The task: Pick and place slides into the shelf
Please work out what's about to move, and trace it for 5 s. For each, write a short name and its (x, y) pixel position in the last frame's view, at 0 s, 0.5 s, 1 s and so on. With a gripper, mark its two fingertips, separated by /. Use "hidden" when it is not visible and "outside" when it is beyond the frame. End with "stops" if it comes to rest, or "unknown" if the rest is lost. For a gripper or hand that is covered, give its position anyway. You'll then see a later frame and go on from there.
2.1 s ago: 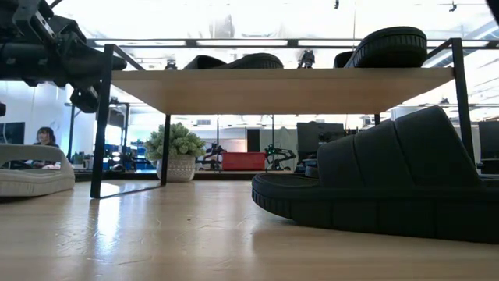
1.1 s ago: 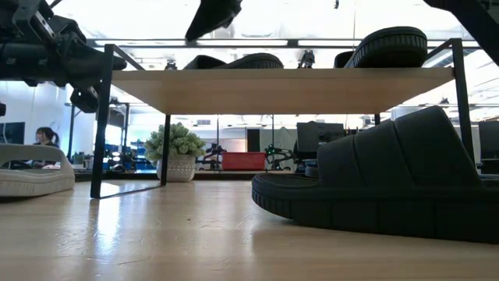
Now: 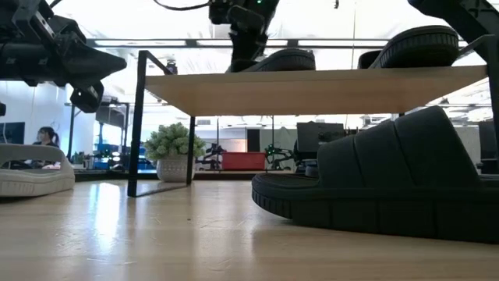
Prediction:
wooden shelf with black frame: (314, 105) (314, 105) (314, 105) (314, 105) (314, 105) (314, 105) (314, 105) (317, 106) (325, 107) (333, 109) (336, 109)
black slide sandal: (271, 66) (271, 66) (271, 66) (271, 66) (271, 66) (279, 56) (289, 43) (297, 39) (304, 50) (311, 61) (312, 68)
black slide sandal: (409, 55) (409, 55) (409, 55) (409, 55) (409, 55) (409, 55) (409, 55) (410, 56) (415, 58) (419, 61) (421, 62)
robot's right gripper: (227, 68)/(227, 68) (248, 52)/(248, 52) (252, 34)/(251, 35) (250, 54)/(247, 52) (243, 69)/(240, 65) (247, 62)/(247, 62) (279, 30)/(279, 30) (291, 50)/(291, 50) (292, 47)/(292, 47) (290, 53)/(290, 53) (298, 67)/(298, 66)

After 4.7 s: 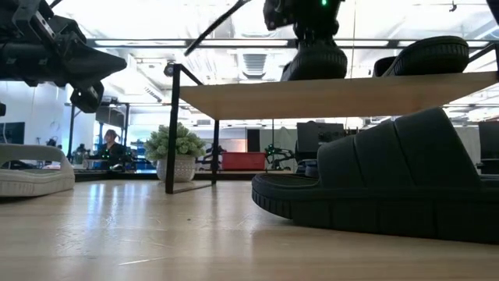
black slide sandal: (314, 65) (311, 71) (310, 72) (310, 72) (314, 72) (333, 71) (347, 70) (349, 70) (356, 68) stops
robot's right gripper: (296, 66)/(296, 66) (301, 67)/(302, 63) (285, 31)/(290, 32) (258, 62)/(258, 62) (250, 86)/(250, 86) (286, 91)/(286, 91) (297, 83)/(297, 83) (302, 82)/(302, 82) (258, 74)/(258, 74) (263, 100)/(263, 100) (258, 112)/(258, 112)

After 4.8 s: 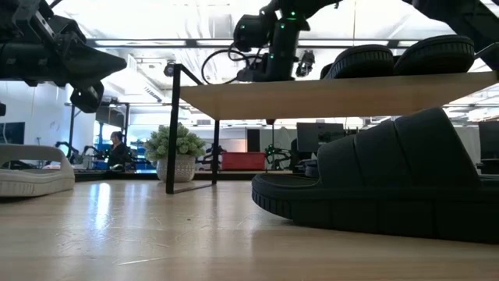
black slide sandal: (425, 61) (429, 59) (432, 58) stops
robot's left gripper: (122, 64)/(122, 63) (122, 64)/(122, 63) (122, 64)/(122, 63) (122, 64)/(122, 63) (122, 64)/(122, 63) (122, 64)/(122, 63) (122, 64)/(122, 63) (128, 73)/(128, 72) stops
robot's right gripper: (260, 113)/(260, 113) (255, 109)/(255, 109) (251, 67)/(252, 68) (286, 80)/(298, 80) (316, 112)/(328, 109) (343, 134)/(352, 129) (339, 139)/(349, 134) (333, 145)/(344, 141) (333, 145)/(345, 141) (341, 148)/(353, 143) (347, 152)/(358, 146)

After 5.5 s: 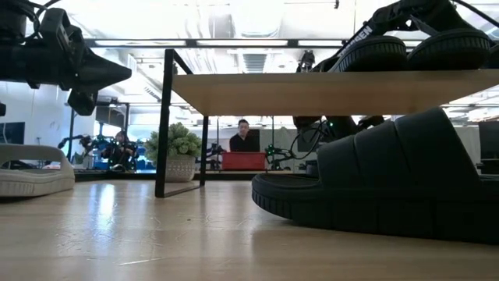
black slide sandal: (339, 165) (338, 163) (328, 157) (302, 123) (272, 78) (254, 52) (244, 40) (231, 46) (224, 54) (223, 59) (223, 62)
robot's right gripper: (351, 155)/(358, 151) (351, 151)/(352, 150) (332, 146)/(332, 146) (297, 107)/(297, 107) (263, 66)/(263, 66) (240, 37)/(240, 37) (242, 32)/(242, 32) (228, 41)/(228, 41) (227, 53)/(227, 53) (228, 54)/(228, 54) (226, 62)/(231, 58)

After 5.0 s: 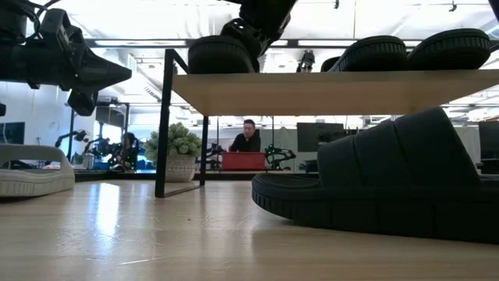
black slide sandal: (394, 180) (394, 180) (394, 180) (394, 180) (394, 180) (394, 180) (394, 180) (392, 180) (390, 151) hidden hidden
robot's right gripper: (226, 62)/(231, 58) (220, 60)/(228, 55) (223, 60)/(230, 55) (233, 40)/(240, 38) (328, 14)/(346, 21) outside (391, 50)/(439, 73) (353, 101)/(383, 121) (355, 62)/(356, 63) outside outside

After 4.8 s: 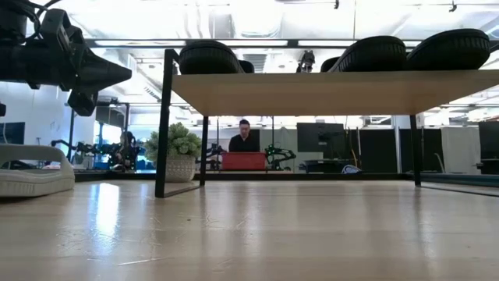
black slide sandal: hidden (300, 0) (276, 0) (267, 1) (276, 14) (284, 31) (289, 33) (292, 35) (290, 35) (288, 36) (287, 39)
robot's right gripper: outside outside outside outside outside (259, 6)/(259, 7) (261, 3)/(261, 5) outside/(264, 15) outside/(262, 14) outside/(255, 19) (251, 3)/(257, 25)

